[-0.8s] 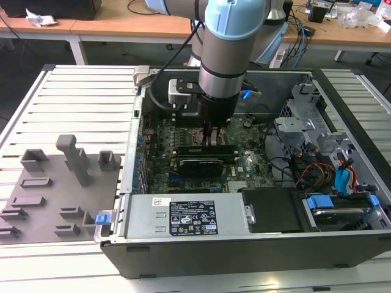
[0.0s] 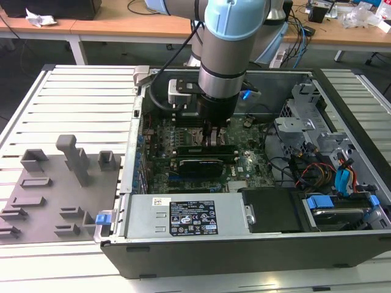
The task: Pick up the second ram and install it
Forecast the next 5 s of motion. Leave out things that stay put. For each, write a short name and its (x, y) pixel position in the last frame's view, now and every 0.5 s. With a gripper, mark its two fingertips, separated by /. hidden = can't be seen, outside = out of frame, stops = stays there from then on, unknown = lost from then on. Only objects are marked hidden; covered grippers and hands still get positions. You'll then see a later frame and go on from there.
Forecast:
gripper: (202, 160)/(202, 161) (202, 160)/(202, 161) (202, 161)/(202, 162) (202, 161)/(202, 163) (201, 160)/(202, 164) (202, 151)/(202, 152) (202, 150)/(202, 150) (205, 150)/(205, 150) (221, 152)/(221, 152) (227, 156)/(227, 156) (226, 159)/(226, 160)

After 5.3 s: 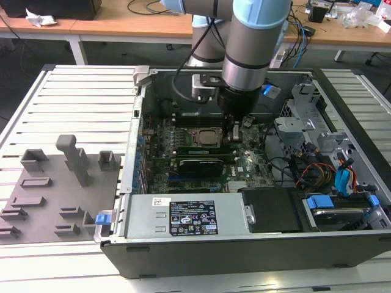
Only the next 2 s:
gripper: (221, 158)/(221, 158) (199, 160)/(199, 160) (192, 161)/(192, 162) (195, 160)/(195, 160) (204, 156)/(204, 156)

